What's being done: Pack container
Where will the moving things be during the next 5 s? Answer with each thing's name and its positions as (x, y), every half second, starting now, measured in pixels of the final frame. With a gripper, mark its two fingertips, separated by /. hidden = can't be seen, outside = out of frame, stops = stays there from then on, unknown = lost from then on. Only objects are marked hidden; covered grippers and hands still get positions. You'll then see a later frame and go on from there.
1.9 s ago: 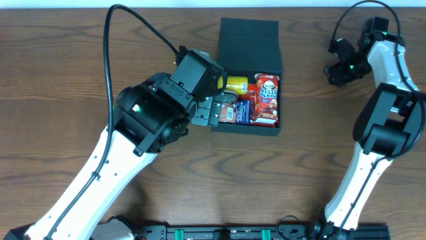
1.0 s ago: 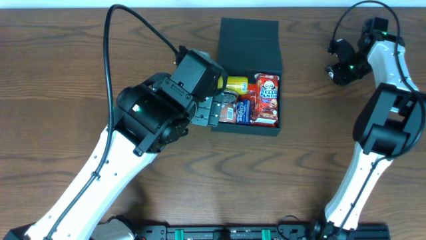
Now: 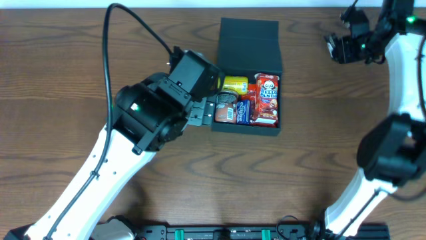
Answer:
dark green box with hinged lid: (248, 77) (248, 77) (248, 77) (248, 77) (250, 77) (251, 77) (252, 77) (252, 77) (253, 77) (256, 76) (264, 75)
small dark wrapped candy: (331, 48) hidden hidden hidden (254, 90) (255, 89) (256, 87) (256, 87) (256, 87) (258, 87) (264, 89)
robot's left gripper: (161, 92)/(201, 100) (135, 107)/(176, 111) (131, 111)/(173, 116) (131, 111)/(173, 116) (132, 109)/(173, 114) (109, 80)/(148, 74) (168, 57)/(191, 50) (211, 58)/(228, 48) (219, 62)/(237, 52) (230, 55)/(246, 49) (243, 47)/(253, 48)
robot's right gripper: (333, 53)/(333, 53) (262, 64)/(262, 64) (250, 78)/(250, 78) (255, 86)/(256, 86) (237, 85)/(265, 87) (268, 79)/(308, 77) (301, 114)/(344, 114) (301, 119)/(344, 118) stops

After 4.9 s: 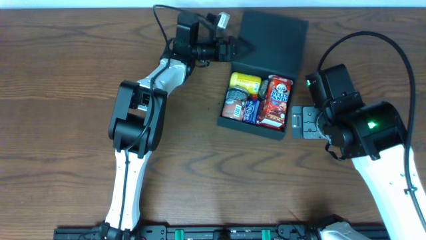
dark green box with hinged lid: (264, 75) (266, 77) (269, 79) (264, 90) (260, 102) stops
robot's left gripper: (242, 48)/(252, 48) (250, 41)/(255, 45) (254, 38)/(255, 44) (255, 36)/(255, 40) outside/(244, 6) (198, 63)/(230, 73) (163, 112)/(196, 123) (196, 137)/(222, 154) (202, 129)/(227, 145) (209, 117)/(234, 131) (209, 117)/(234, 130)
robot's right gripper: (301, 119)/(344, 118) (304, 118)/(347, 118) (307, 118)/(351, 117) (311, 117)/(355, 116) (314, 116)/(360, 116) (307, 113)/(351, 113) (281, 114)/(317, 113) (271, 113)/(304, 111) stops

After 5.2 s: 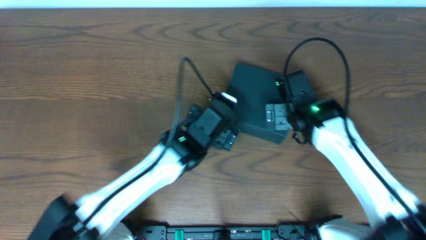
dark green box with hinged lid: (259, 103) (259, 103) (260, 102) (250, 100) (238, 101) (227, 103) (219, 104) stops
robot's left gripper: (203, 111)/(231, 125) (177, 96)/(206, 102) (193, 104)/(220, 112) (192, 116)/(220, 123) (171, 114)/(200, 116) (160, 113)/(190, 115) (149, 110)/(180, 111) (152, 107)/(183, 109) (135, 119)/(171, 124) (117, 149)/(155, 158) (114, 169)/(151, 177)
robot's right gripper: (276, 115)/(310, 114) (315, 108)/(348, 120) (300, 97)/(330, 109) (291, 88)/(321, 97) (274, 91)/(304, 98) (262, 93)/(292, 98) (254, 94)/(284, 100) (257, 99)/(288, 104) (282, 105)/(322, 100) (304, 153)/(347, 139) (301, 156)/(342, 141)

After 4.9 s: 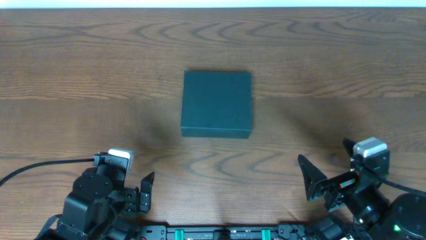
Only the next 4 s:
robot's left gripper: (115, 165)/(152, 173) (113, 172)/(150, 180) (113, 172)/(150, 180) (114, 172)/(151, 180) (114, 172)/(151, 180) (114, 172)/(151, 180) (123, 166)/(158, 179) (130, 177)/(161, 188) (130, 177)/(161, 187)
robot's right gripper: (301, 156)/(342, 141) (301, 164)/(341, 151) (313, 161)/(354, 158) (303, 171)/(339, 171) (297, 178)/(331, 176) stops

